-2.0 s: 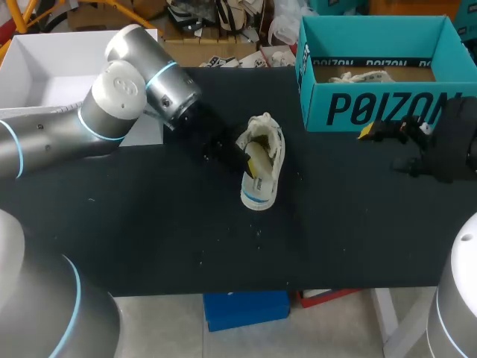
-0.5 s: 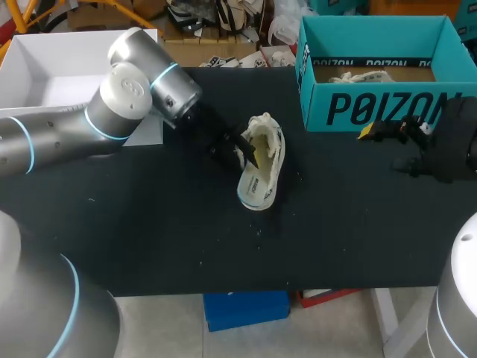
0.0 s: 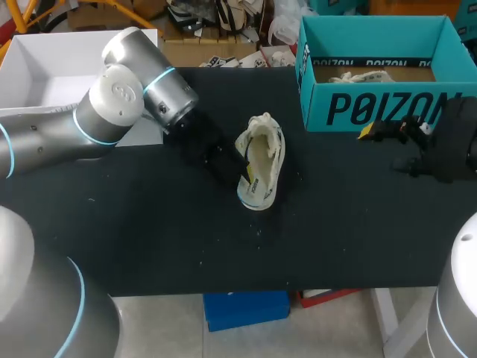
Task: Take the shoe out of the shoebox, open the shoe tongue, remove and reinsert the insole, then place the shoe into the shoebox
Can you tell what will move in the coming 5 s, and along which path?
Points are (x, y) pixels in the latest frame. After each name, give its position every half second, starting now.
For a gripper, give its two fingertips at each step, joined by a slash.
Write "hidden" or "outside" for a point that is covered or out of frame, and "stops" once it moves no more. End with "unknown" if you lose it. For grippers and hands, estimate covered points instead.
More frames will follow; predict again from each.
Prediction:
white insole with blue underside: (257, 169) (258, 166) (259, 163) (260, 160) (261, 156) (261, 156) (260, 157) (260, 157) (261, 159) stops
robot's left gripper: (253, 183)/(242, 191) (251, 186)/(250, 187) (253, 183)/(252, 184) (254, 176)/(252, 177) (255, 172)/(253, 173) (262, 165)/(252, 173) (246, 175)/(239, 179) (247, 177)/(246, 177) (250, 181)/(250, 181) (255, 184)/(255, 184) (249, 175)/(238, 177)

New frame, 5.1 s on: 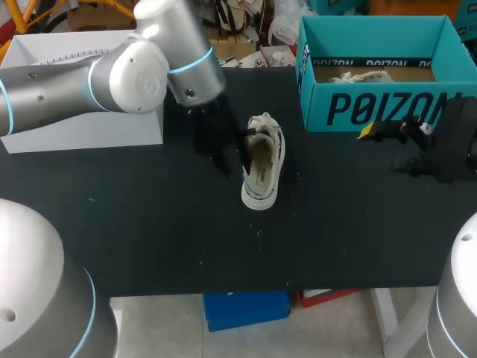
robot's left gripper: (250, 173)/(234, 176) (247, 172)/(247, 172) (250, 179)/(250, 179) (253, 182)/(253, 182) (253, 177)/(253, 177) (255, 184)/(255, 184) (260, 188)/(260, 188) (256, 168)/(256, 168) (231, 136)/(231, 136) (239, 127)/(239, 127) (258, 128)/(258, 128)

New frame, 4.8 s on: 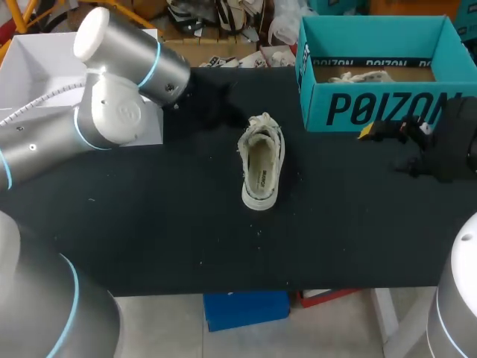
robot's left gripper: (250, 125)/(250, 125) (259, 144)/(259, 144) (255, 151)/(255, 151) (239, 140)/(222, 150) (236, 131)/(203, 146) (236, 131)/(203, 146) (236, 131)/(203, 146) (236, 128)/(203, 144) (226, 97)/(189, 119) (199, 91)/(165, 119) (188, 92)/(161, 122)

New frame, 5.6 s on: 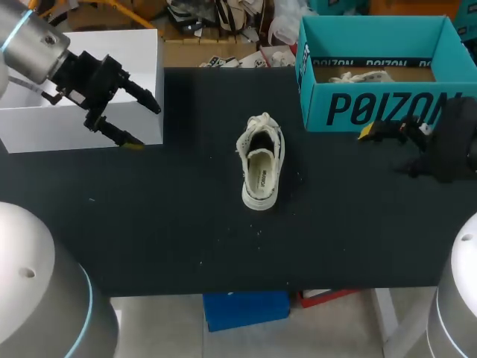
white canvas shoe: (262, 161) (262, 161) (262, 161) (262, 161) (262, 161) (262, 161) (262, 161) (262, 161) (262, 161) (265, 148) (291, 108)
white insole with blue underside: (262, 163) (262, 163) (262, 163) (262, 163) (262, 163) (262, 163) (262, 163) (262, 163) (262, 163) (266, 150) (292, 112)
robot's right gripper: (362, 136)/(388, 162) (320, 140)/(354, 148) (291, 144)/(326, 135) (275, 133)/(310, 121) (256, 136)/(288, 126) (262, 139)/(286, 132) (271, 145)/(293, 139) (270, 156)/(292, 150) (274, 164)/(288, 160) (272, 144)/(273, 144) (298, 98)/(299, 98)

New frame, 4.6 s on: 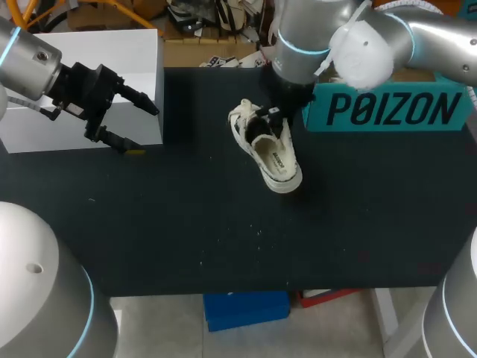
white canvas shoe: (266, 145) (297, 99) (308, 86) (328, 75) (354, 52) (374, 32) (383, 25) (383, 31) (378, 45) (372, 58) (369, 64)
white insole with blue underside: (267, 148) (299, 104) (311, 92) (331, 81) (356, 58) (376, 37) (385, 30) (384, 36) (380, 50) (374, 63) (371, 68)
robot's right gripper: (276, 137)/(276, 136) (304, 88)/(304, 88) (310, 74)/(310, 74) (324, 63)/(324, 63) (350, 42)/(350, 41) (376, 14)/(376, 14) (383, 9)/(383, 9) (383, 15)/(383, 15) (378, 33)/(378, 33) (372, 48)/(372, 48) (372, 54)/(370, 47)

